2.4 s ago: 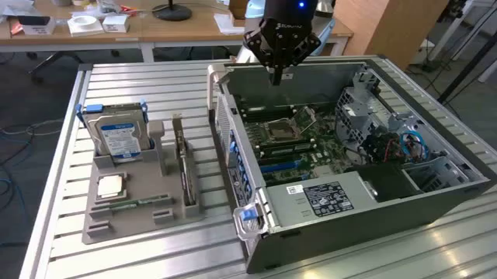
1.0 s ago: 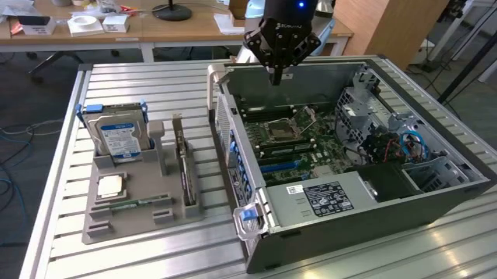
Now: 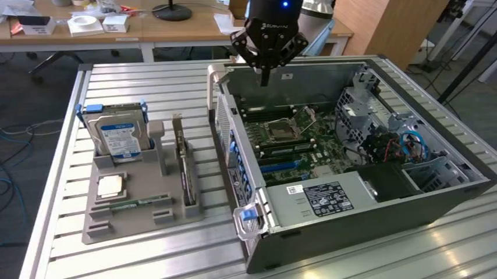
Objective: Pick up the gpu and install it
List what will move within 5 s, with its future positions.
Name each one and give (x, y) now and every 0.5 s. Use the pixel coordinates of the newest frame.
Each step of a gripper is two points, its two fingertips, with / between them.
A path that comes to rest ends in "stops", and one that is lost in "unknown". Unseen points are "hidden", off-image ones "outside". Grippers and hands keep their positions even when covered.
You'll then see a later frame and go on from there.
gripper: (262, 83)/(261, 83) (253, 84)/(253, 84) (243, 85)/(243, 85) (234, 86)/(234, 86) (224, 87)/(224, 87) (214, 88)/(214, 88) (205, 90)/(205, 90) (197, 91)/(197, 91) (190, 92)/(189, 92) (185, 93)/(185, 93) (185, 93)/(185, 93)

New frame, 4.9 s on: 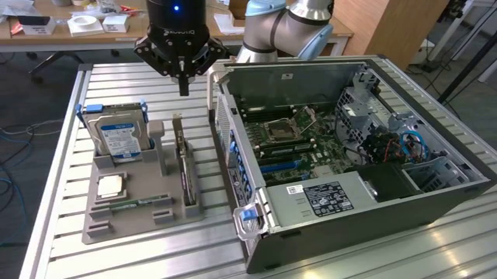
gripper: (185, 93)/(185, 93) (185, 94)/(185, 94) (186, 100)/(186, 100) (187, 106)/(187, 106) (188, 112)/(188, 112) (188, 118)/(188, 118) (189, 119)/(188, 119) (189, 119)/(188, 119) (189, 119)/(188, 119) (192, 118)/(185, 119) (199, 118)/(178, 119)

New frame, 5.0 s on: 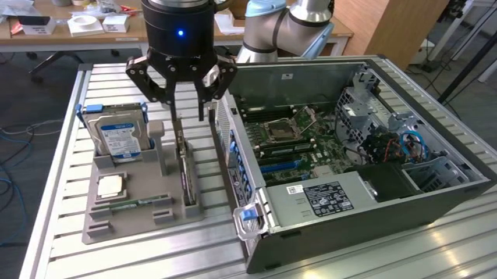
gripper: (199, 118)/(178, 119) (201, 117)/(176, 119) (201, 120)/(176, 122) (201, 124)/(177, 126) (201, 128)/(177, 130) (201, 132)/(178, 134) (201, 136)/(178, 137) (201, 139)/(179, 141) (201, 143)/(179, 145) (202, 146)/(180, 148) (202, 150)/(180, 151)

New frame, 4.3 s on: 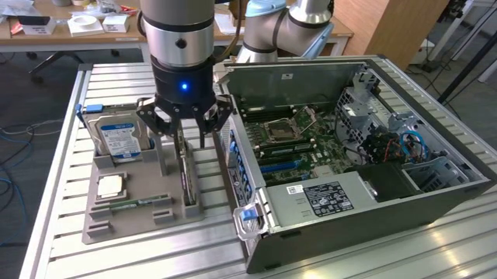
gripper: (202, 145)/(180, 147) (202, 148)/(180, 150) (202, 152)/(180, 153) (202, 154)/(181, 156) (200, 155)/(179, 156) (197, 156)/(176, 157) (197, 158)/(176, 160) (197, 161)/(176, 163) (197, 164)/(177, 166) stops

